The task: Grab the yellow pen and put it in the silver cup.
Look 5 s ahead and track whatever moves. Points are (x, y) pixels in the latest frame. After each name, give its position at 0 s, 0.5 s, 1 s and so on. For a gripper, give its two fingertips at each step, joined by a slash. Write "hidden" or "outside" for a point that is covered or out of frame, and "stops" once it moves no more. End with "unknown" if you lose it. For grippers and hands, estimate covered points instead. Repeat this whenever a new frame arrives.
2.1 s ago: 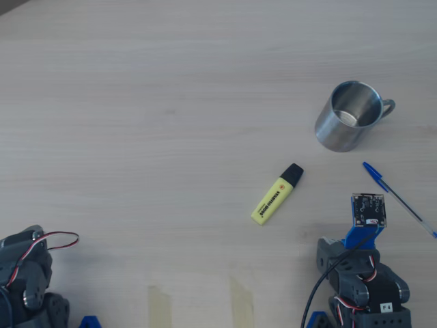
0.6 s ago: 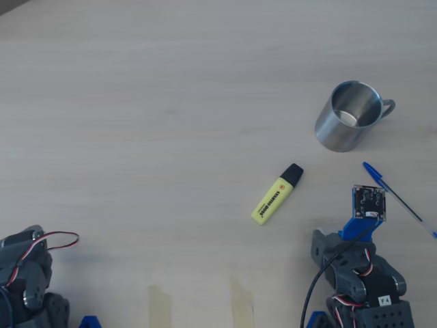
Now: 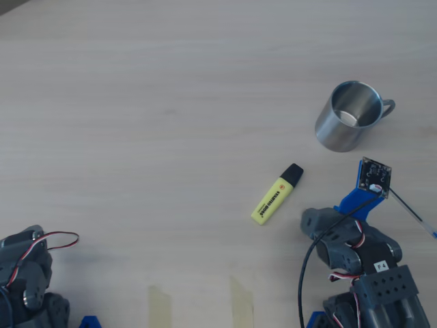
gripper: (307, 202)/(317, 217) (294, 191)/(305, 207) (278, 183)/(290, 198) (268, 177)/(279, 192) (264, 180)/(275, 194) (269, 180)/(279, 194) (268, 177)/(279, 192) (273, 181)/(283, 196) (278, 183)/(288, 199) (278, 183)/(288, 199) (281, 185)/(287, 195)

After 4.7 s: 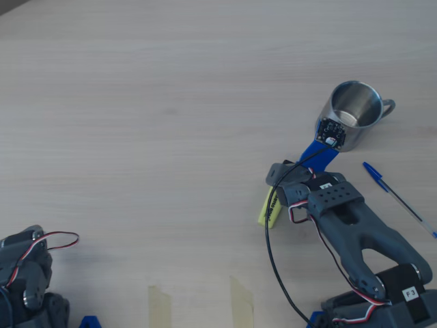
yellow highlighter with black cap: (277, 194) (280, 195) (280, 195) (279, 196) (278, 198) (275, 201) (275, 201) (274, 199) (272, 178) (267, 149) (266, 121)
gripper: (278, 183)/(288, 198) (281, 185)/(287, 195) (281, 185)/(287, 194) (282, 186)/(287, 195) (282, 182)/(285, 188) (281, 182)/(284, 187) (281, 182)/(284, 186) (278, 171)/(281, 175) (280, 149)/(283, 153) (273, 124)/(275, 128) (276, 96)/(278, 99)

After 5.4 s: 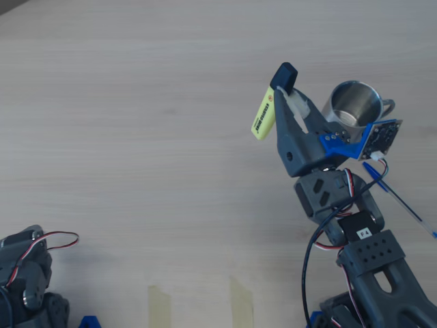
yellow highlighter with black cap: (274, 100) (309, 72) (339, 60) (380, 58) (396, 55) (405, 57) (411, 70) (416, 86) (410, 107) (401, 126) (390, 128)
gripper: (287, 80)/(290, 82) (321, 60)/(325, 60) (350, 52)/(354, 52) (394, 48)/(398, 50) (402, 45)/(405, 47) (415, 37)/(419, 39) (423, 47)/(426, 50) (424, 67)/(427, 70) (419, 88)/(422, 91) (409, 104)/(412, 107) (394, 107)/(398, 110)

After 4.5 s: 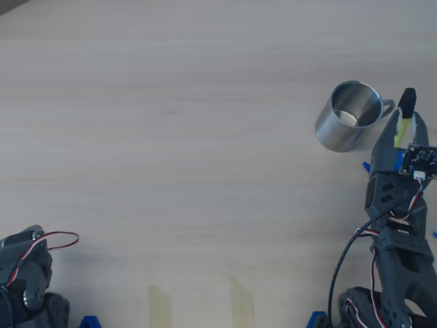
yellow highlighter with black cap: (401, 126) (390, 128) (392, 118) (403, 104) (410, 89) (395, 76) (378, 64) (364, 71) (357, 82) (360, 92) (360, 102)
gripper: (409, 104)/(412, 107) (394, 107)/(398, 110) (395, 101)/(398, 103) (410, 90)/(414, 92) (421, 83)/(425, 84) (409, 70)/(412, 71) (394, 53)/(397, 54) (375, 58)/(378, 60) (366, 66)/(369, 69) (369, 71)/(372, 73) (373, 89)/(375, 91)

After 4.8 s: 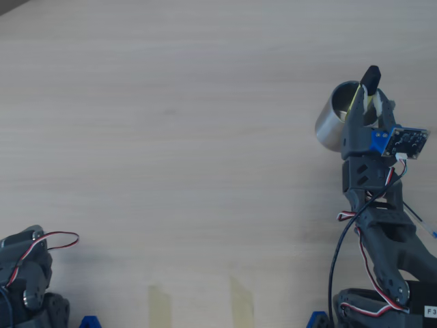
yellow highlighter with black cap: (361, 98) (359, 108) (356, 119) (356, 121) (357, 123) (363, 117) (352, 109) stops
gripper: (371, 82)/(374, 85) (370, 92)/(372, 95) (364, 105)/(367, 107) (364, 106)/(367, 109) (364, 106)/(367, 109) (361, 111)/(380, 130) (361, 112)/(381, 131) (363, 110)/(382, 129) (366, 123)/(387, 140) (363, 134)/(384, 149) (349, 148)/(370, 165)

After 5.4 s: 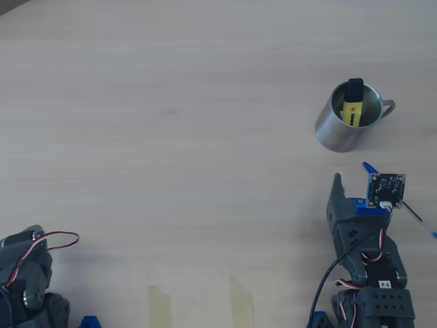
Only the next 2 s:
gripper: (344, 167)/(366, 187) (346, 196)/(368, 220) (338, 234)/(363, 261) (338, 234)/(339, 235) (338, 234)/(339, 235)

